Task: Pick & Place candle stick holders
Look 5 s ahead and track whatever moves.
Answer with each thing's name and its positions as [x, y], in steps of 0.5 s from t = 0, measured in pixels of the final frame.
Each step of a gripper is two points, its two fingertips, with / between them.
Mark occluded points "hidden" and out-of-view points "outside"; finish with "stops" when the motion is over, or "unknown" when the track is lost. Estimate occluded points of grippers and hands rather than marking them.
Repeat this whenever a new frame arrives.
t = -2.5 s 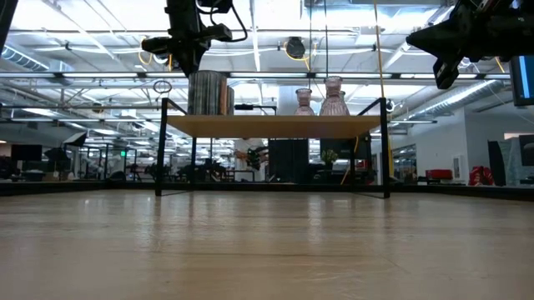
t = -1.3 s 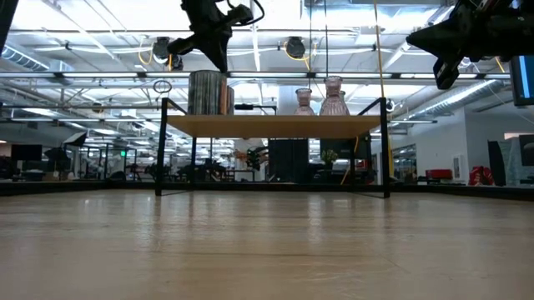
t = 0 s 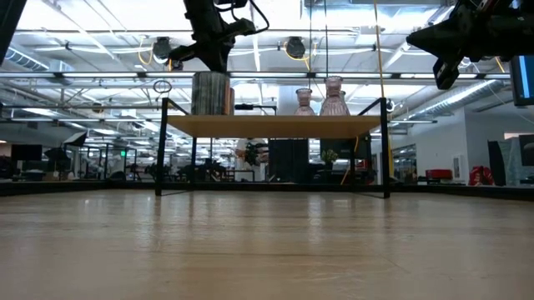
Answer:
robot's left gripper: [223, 86]/[224, 85] [220, 71]/[220, 71] [226, 19]/[227, 19] outside outside outside [149, 44]/[149, 43] [125, 77]/[126, 76] [110, 92]/[111, 91] [106, 90]/[106, 90] [105, 92]/[105, 92]
robot's right gripper: [407, 40]/[407, 40] [407, 40]/[407, 40] [409, 39]/[409, 39] [409, 38]/[409, 38] outside outside outside outside outside outside outside

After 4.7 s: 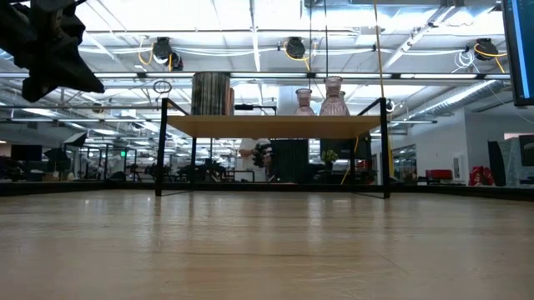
glass candle holder with picture label: hidden hidden hidden hidden hidden hidden hidden [529, 133] [468, 96] [367, 32] [323, 33]
robot's right gripper: outside outside outside outside outside outside outside outside [514, 103]/[514, 103] [387, 39]/[387, 39] [324, 16]/[324, 16]

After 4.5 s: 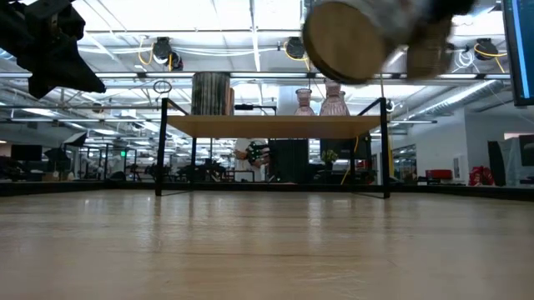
glass candle holder with picture label: [367, 32] [323, 33] [279, 33] [269, 63] [268, 81] [269, 87] [270, 87] [263, 89] [261, 91] [265, 92] [269, 93]
robot's right gripper: [387, 39]/[387, 39] [324, 16]/[324, 16] [299, 28]/[299, 28] [289, 57]/[289, 57] [282, 75]/[282, 75] [283, 75]/[283, 75] [282, 75]/[282, 75] [276, 82]/[276, 82] [275, 81]/[275, 81] [271, 77]/[273, 79] [275, 69]/[277, 71]

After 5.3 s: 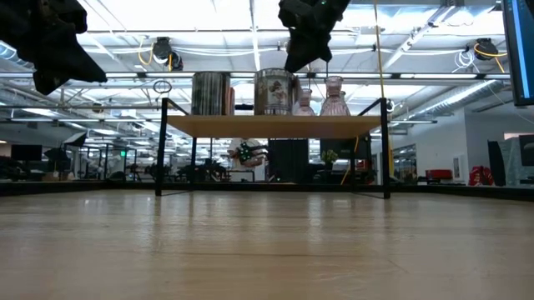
glass candle holder with picture label: [275, 92] [275, 92] [275, 92] [275, 92] [270, 92] [266, 92] [263, 92] [260, 92] [255, 93] [249, 94] [246, 94]
robot's right gripper: [287, 72]/[288, 74] [280, 66]/[282, 67] [303, 65]/[305, 66] [301, 81]/[302, 82] [290, 82]/[292, 83] [285, 79]/[287, 81] [291, 74]/[293, 76] [279, 83]/[281, 84] [271, 77]/[273, 78] [271, 81]/[273, 82] [266, 81]/[268, 83]

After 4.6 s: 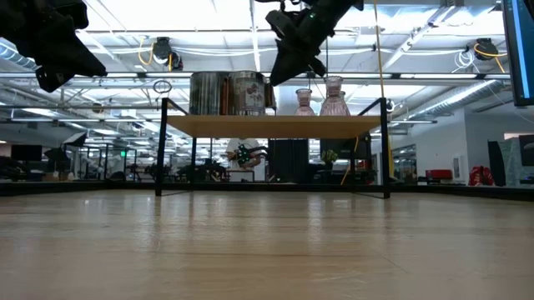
ribbed glass candle holder: [209, 95] [206, 95] [204, 95] [201, 95] [195, 94] stops
glass candle holder with picture label: [248, 94] [246, 94] [243, 95] [241, 95] stops
robot's left gripper: [107, 75]/[107, 73] [107, 75]/[107, 73] [107, 75]/[107, 73] [107, 75]/[107, 73] [107, 75]/[107, 73] [107, 75]/[107, 73] [110, 68]/[110, 66] [110, 68]/[110, 66] [114, 62]/[114, 60] [108, 27]/[107, 25] [101, 22]/[100, 20]
robot's right gripper: [272, 81]/[274, 82] [262, 79]/[264, 81] [259, 84]/[261, 86] [260, 85]/[262, 86] [255, 85]/[257, 87] [268, 74]/[270, 76] [345, 33]/[347, 36] [397, 4]/[397, 4] [419, 13]/[419, 13] [442, 18]/[442, 18] [450, 26]/[450, 26]

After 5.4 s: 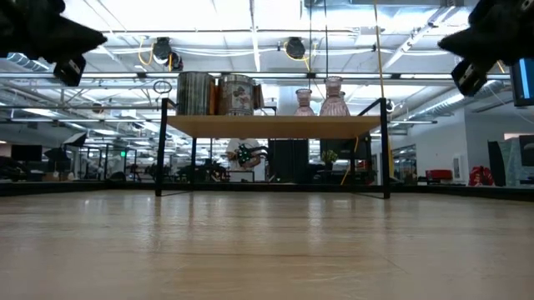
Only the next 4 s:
robot's left gripper: [104, 38]/[103, 36] [106, 58]/[105, 56] stops
robot's right gripper: [441, 42]/[441, 43] [432, 93]/[432, 93] [430, 88]/[430, 88] [442, 80]/[442, 80] [441, 74]/[441, 74] stops

